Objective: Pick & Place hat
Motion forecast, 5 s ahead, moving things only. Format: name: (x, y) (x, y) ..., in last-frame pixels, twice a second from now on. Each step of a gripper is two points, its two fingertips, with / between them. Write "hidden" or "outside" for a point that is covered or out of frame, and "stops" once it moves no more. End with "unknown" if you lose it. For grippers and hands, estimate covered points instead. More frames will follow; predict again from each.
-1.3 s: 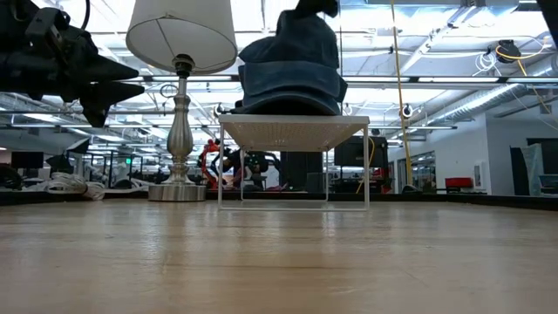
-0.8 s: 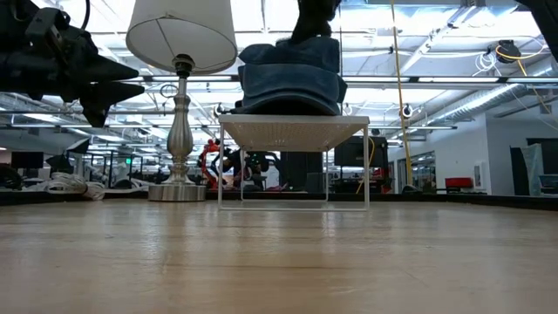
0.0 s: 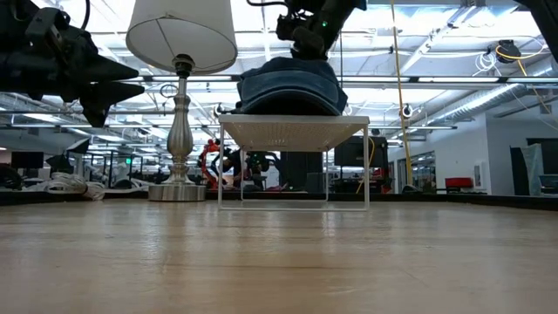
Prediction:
robot's right gripper: (290, 88)/(291, 88) (288, 78)/(289, 78) (289, 74)/(290, 75) (283, 71)/(286, 70) (297, 50)/(302, 52) (302, 59)/(306, 65) (296, 69)/(298, 72) (306, 38)/(310, 41) (349, 38)/(355, 40) (393, 70)/(400, 70) (409, 81)/(416, 82)

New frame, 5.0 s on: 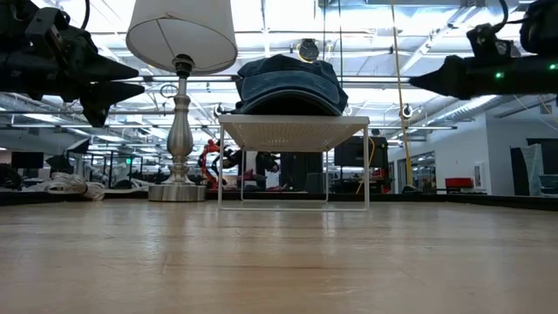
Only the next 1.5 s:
robot's right gripper: (408, 80)/(415, 81) (412, 100)/(419, 102) (419, 118)/(426, 119) (423, 125)/(429, 126)

